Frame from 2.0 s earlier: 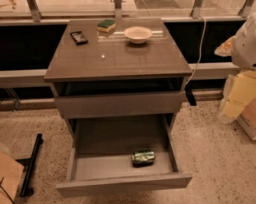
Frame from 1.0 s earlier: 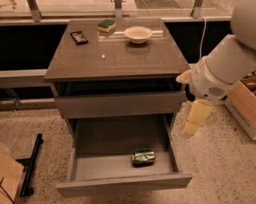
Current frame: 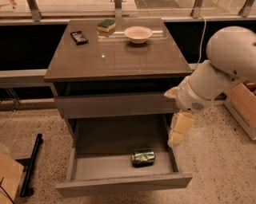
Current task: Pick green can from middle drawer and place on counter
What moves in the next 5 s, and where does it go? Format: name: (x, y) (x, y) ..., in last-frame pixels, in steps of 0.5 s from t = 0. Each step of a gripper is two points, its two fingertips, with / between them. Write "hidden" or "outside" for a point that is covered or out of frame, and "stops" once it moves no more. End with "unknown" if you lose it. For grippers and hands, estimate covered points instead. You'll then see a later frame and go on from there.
robot gripper: (172, 145)/(165, 94) (167, 151)/(162, 103) (163, 157)/(159, 111) (160, 159)/(157, 115) (154, 164)/(154, 123) (153, 165)/(153, 124) (149, 167)/(151, 127) (146, 166)/(149, 130) (143, 166)/(148, 132) (141, 167)/(146, 135) (138, 169)/(144, 138)

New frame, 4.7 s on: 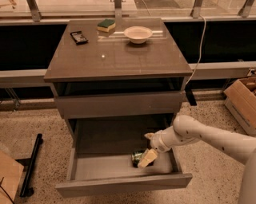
green can: (143, 157) (143, 157) (141, 156) (139, 155) (140, 156) (139, 151) (139, 144) (139, 129) (143, 98) (149, 68) (153, 60)
robot gripper: (140, 167)/(145, 135) (138, 169)/(144, 139) (138, 168)/(145, 143) (139, 166)/(145, 147) (141, 164)/(145, 151) (141, 160)/(145, 146) (143, 154)/(145, 136) (144, 140)/(145, 119) (150, 109)/(150, 87) (156, 80)/(156, 56) (158, 73)/(160, 49)

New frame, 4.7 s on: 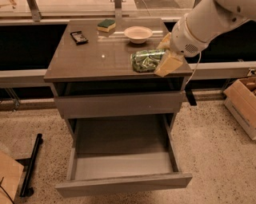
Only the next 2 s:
green can: (150, 61) (154, 59) (157, 57) (161, 55) (164, 52)
robot gripper: (157, 74)/(157, 49) (159, 72)/(161, 49) (161, 69)/(164, 49) (164, 66)/(167, 49) (166, 63)/(170, 49)

